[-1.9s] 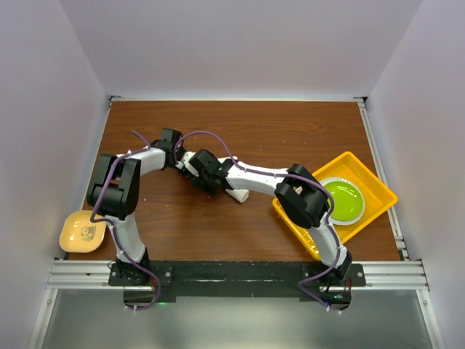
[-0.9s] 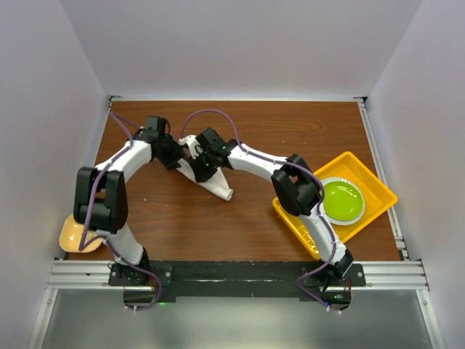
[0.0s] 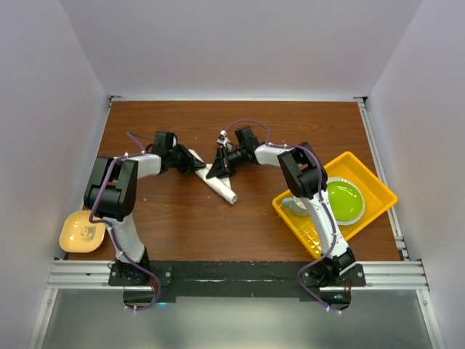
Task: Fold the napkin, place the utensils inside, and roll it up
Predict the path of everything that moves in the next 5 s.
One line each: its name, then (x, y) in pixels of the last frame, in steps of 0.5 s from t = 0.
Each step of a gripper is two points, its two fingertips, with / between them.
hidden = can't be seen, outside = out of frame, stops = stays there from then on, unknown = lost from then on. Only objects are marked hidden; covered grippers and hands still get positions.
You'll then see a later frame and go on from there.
white rolled napkin: (214, 177) (215, 177) (216, 177) (215, 177) (214, 177) (213, 177) (210, 177) (204, 176) (209, 177) (212, 178) (213, 176)
robot's left gripper: (204, 166)/(204, 165) (204, 166)/(204, 166) (204, 166)/(204, 166) (204, 167)/(204, 167) (204, 167)/(204, 167) (203, 167)/(203, 167) (202, 166)/(202, 166) (186, 150)/(191, 145) (204, 158)/(205, 157) (205, 162)/(206, 161) (205, 161)/(206, 161)
robot's right gripper: (208, 179)/(209, 180) (213, 174)/(221, 176) (228, 190)/(235, 188) (233, 191)/(238, 190) (202, 186)/(216, 168) (208, 190)/(217, 174) (211, 184)/(212, 181) (206, 181)/(208, 180) (210, 181)/(211, 182) (209, 177)/(220, 177) (220, 191)/(231, 184)

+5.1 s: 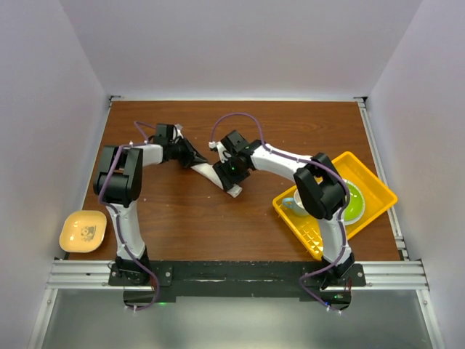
white rolled napkin: (214, 176) (213, 176) (212, 176) (214, 174) (222, 175) (226, 177) stops
robot's left gripper: (206, 161)/(206, 161) (205, 161)/(206, 161) (205, 162)/(206, 162) (191, 147)/(195, 143) (205, 147)/(208, 145) (222, 156)/(223, 155) (221, 159)/(222, 158) stops
robot's right gripper: (225, 190)/(235, 183) (204, 185)/(215, 167) (207, 181)/(212, 171) (210, 177)/(213, 174) (221, 175)/(223, 176) (223, 175)/(225, 177) (226, 173)/(234, 175) (235, 184)/(243, 181) (215, 178)/(229, 164) (217, 179)/(226, 168) (221, 173)/(223, 171)

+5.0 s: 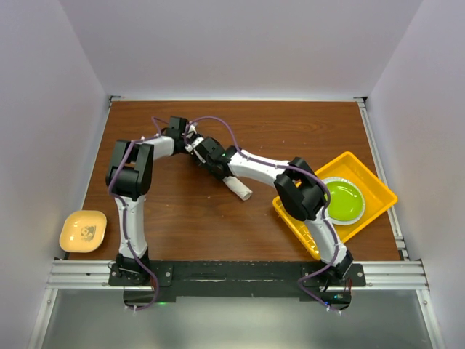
robot's left gripper: (218, 159)/(220, 157) (190, 135)/(193, 132) (226, 147)/(226, 147) (226, 156)/(226, 156) (226, 156)/(226, 156) (226, 156)/(226, 156) (225, 155)/(227, 153) (212, 148)/(219, 140) (205, 139)/(214, 128) (223, 167)/(236, 154) (222, 173)/(234, 159)
robot's right gripper: (221, 173)/(223, 171) (218, 171)/(220, 171) (224, 169)/(225, 171) (226, 170)/(229, 171) (226, 171)/(239, 170) (224, 178)/(238, 168) (227, 176)/(236, 168) (220, 174)/(234, 164) (224, 163)/(245, 154) (278, 157)/(304, 153) (277, 164)/(302, 160)

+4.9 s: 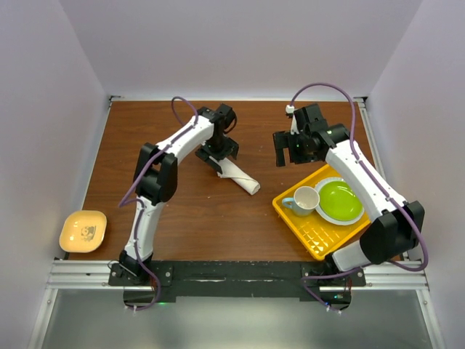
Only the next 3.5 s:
white rolled napkin: (230, 171) (230, 171) (229, 172) (211, 176) (169, 177) (128, 173) (126, 170) (124, 169)
robot's left gripper: (222, 173)/(234, 159) (222, 175)/(233, 163) (223, 173)/(228, 167) (208, 172)/(212, 170) (159, 172)/(165, 174) (123, 168)/(129, 170) (116, 161)/(129, 166) (111, 149)/(136, 151)
robot's right gripper: (278, 164)/(303, 160) (276, 165)/(301, 161) (276, 165)/(301, 161) (275, 165)/(299, 162) (269, 170)/(293, 165) (259, 180)/(282, 174) (259, 178)/(282, 172) (258, 171)/(281, 166)

